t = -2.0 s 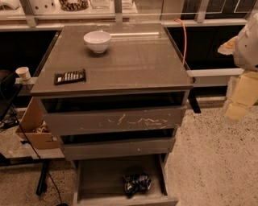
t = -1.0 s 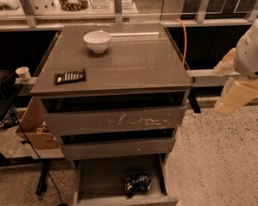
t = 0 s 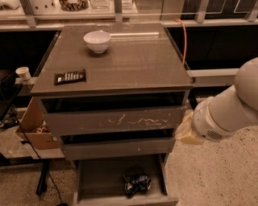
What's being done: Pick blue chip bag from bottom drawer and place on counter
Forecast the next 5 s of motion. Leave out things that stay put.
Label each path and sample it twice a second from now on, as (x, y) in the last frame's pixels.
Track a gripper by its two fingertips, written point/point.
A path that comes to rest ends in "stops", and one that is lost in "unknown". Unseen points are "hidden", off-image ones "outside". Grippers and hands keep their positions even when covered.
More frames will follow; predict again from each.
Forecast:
robot gripper: (177, 131)/(176, 138) (172, 142)/(171, 147) (167, 152)/(166, 157) (160, 164)/(160, 168) (160, 165)/(160, 170) (159, 166)/(159, 171) (155, 165)/(155, 169) (154, 170)/(154, 173) (153, 171)/(153, 175) (149, 180)/(149, 184) (145, 185)/(146, 188)

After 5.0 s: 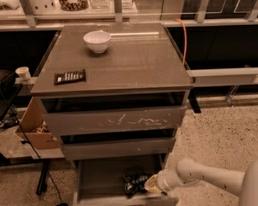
robot gripper: (145, 185)/(146, 188) (142, 185)/(143, 189) (143, 185)/(143, 189) (141, 182)/(141, 187) (139, 180)/(139, 184) (138, 175)/(137, 184) (138, 166)/(137, 190) (138, 166)/(137, 189) (139, 167)/(137, 190) (139, 170)/(137, 184) (140, 172)/(139, 183)

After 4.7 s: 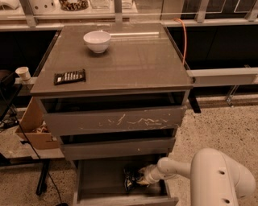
blue chip bag: (136, 179) (138, 180) (139, 182) (140, 181) (140, 177) (142, 173) (147, 162) (151, 151) (150, 149) (149, 130) (149, 121)
robot gripper: (139, 171)/(137, 182) (140, 173)/(139, 183) (141, 174)/(141, 185) (143, 173)/(143, 184) (144, 169)/(144, 181) (145, 165)/(145, 176) (151, 153)/(151, 165) (156, 142)/(156, 154) (156, 139)/(155, 152) (155, 117)/(154, 132) (154, 107)/(154, 122)

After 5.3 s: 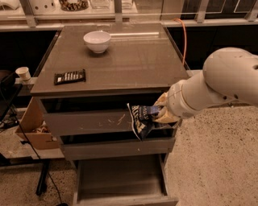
blue chip bag: (148, 119) (146, 97) (143, 76) (131, 60) (128, 56) (127, 58) (124, 60) (122, 61) (121, 64) stops
robot gripper: (154, 105)/(154, 121) (150, 82)/(150, 98) (147, 59)/(146, 76) (135, 44)/(134, 61) (132, 40)/(131, 57) (131, 42)/(129, 58) (127, 45)/(125, 61) (125, 48)/(124, 62) (124, 51)/(123, 65) (124, 54)/(123, 67) (124, 54)/(123, 67)

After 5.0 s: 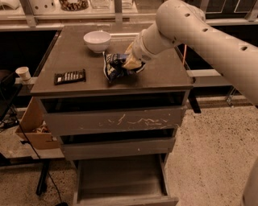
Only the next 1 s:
robot gripper: (124, 54)/(123, 67) (126, 49)/(124, 71) (131, 36)/(126, 85)

